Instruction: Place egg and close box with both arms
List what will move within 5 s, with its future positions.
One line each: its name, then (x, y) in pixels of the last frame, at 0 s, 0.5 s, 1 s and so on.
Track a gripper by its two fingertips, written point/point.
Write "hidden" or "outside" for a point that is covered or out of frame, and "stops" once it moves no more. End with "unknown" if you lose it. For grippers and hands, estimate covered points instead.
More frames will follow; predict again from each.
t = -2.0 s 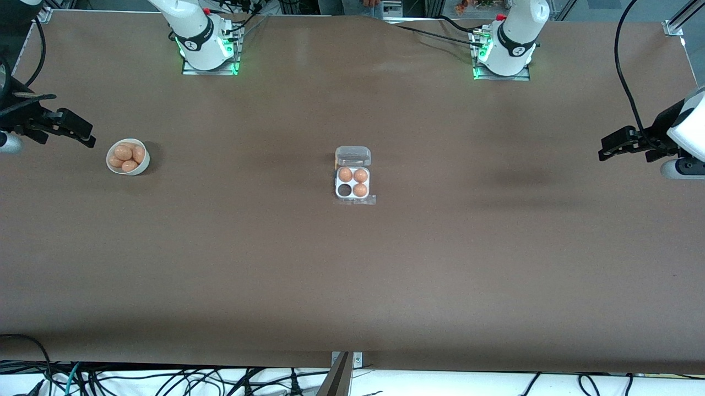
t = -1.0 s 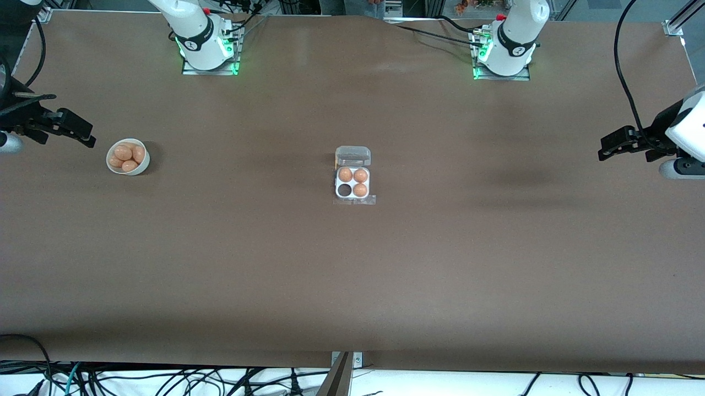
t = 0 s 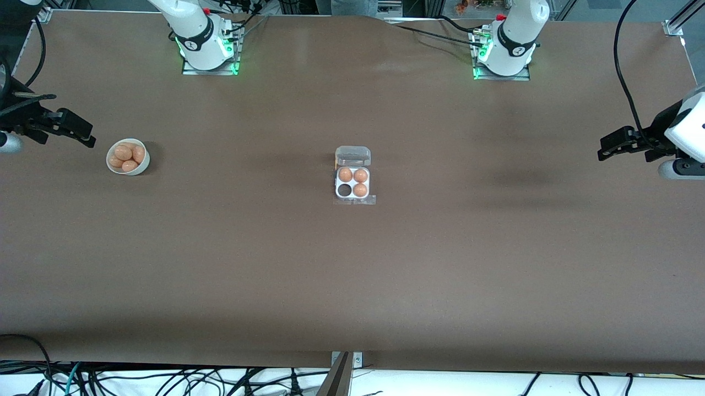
robot's right gripper: (48, 140)/(92, 144) (48, 140)/(92, 144) (61, 146)/(103, 150) (73, 162)/(111, 167) (95, 165)/(129, 169) (104, 155)/(136, 157) (101, 152)/(133, 154) (110, 152)/(133, 153) stops

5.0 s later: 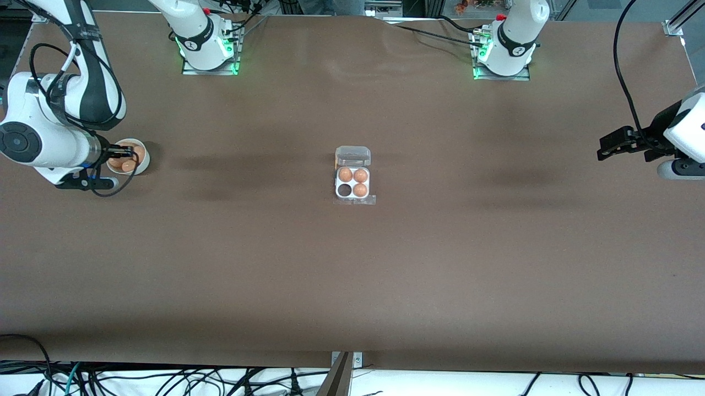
brown egg: (119, 153) hidden hidden hidden hidden hidden hidden (345, 189) stops
robot's left gripper: (601, 156)/(645, 156) (601, 156)/(644, 156) (601, 156)/(644, 156) (601, 156)/(644, 156) (601, 156)/(644, 156) (601, 156)/(645, 156) (601, 155)/(644, 156) (575, 149)/(617, 151) (480, 126)/(499, 127) (409, 111)/(412, 111) (371, 118)/(375, 117)
robot's right gripper: (111, 153)/(128, 153) (188, 171)/(205, 174) (289, 181)/(304, 186) (328, 188)/(342, 194) (338, 181)/(352, 187) (338, 181)/(353, 187) (331, 185)/(358, 195) (276, 208)/(304, 220) (208, 223)/(240, 233) (115, 188)/(153, 194) (47, 120)/(90, 129)

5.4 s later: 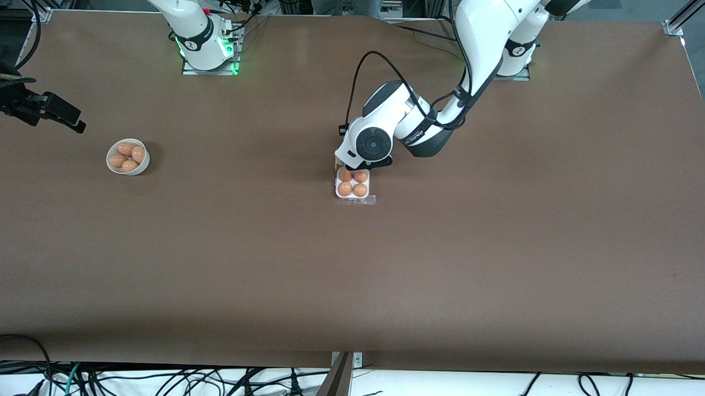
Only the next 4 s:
robot's left gripper: (358, 124)/(360, 124) (352, 136)/(353, 136) (357, 166)/(359, 165) (396, 187)/(410, 184) (484, 209)/(523, 198) (568, 206)/(613, 198) (621, 184)/(673, 184) (614, 172)/(660, 174) (609, 159)/(657, 159)
robot's right gripper: (40, 123)/(82, 130) (45, 129)/(87, 135) (49, 134)/(91, 139) stops

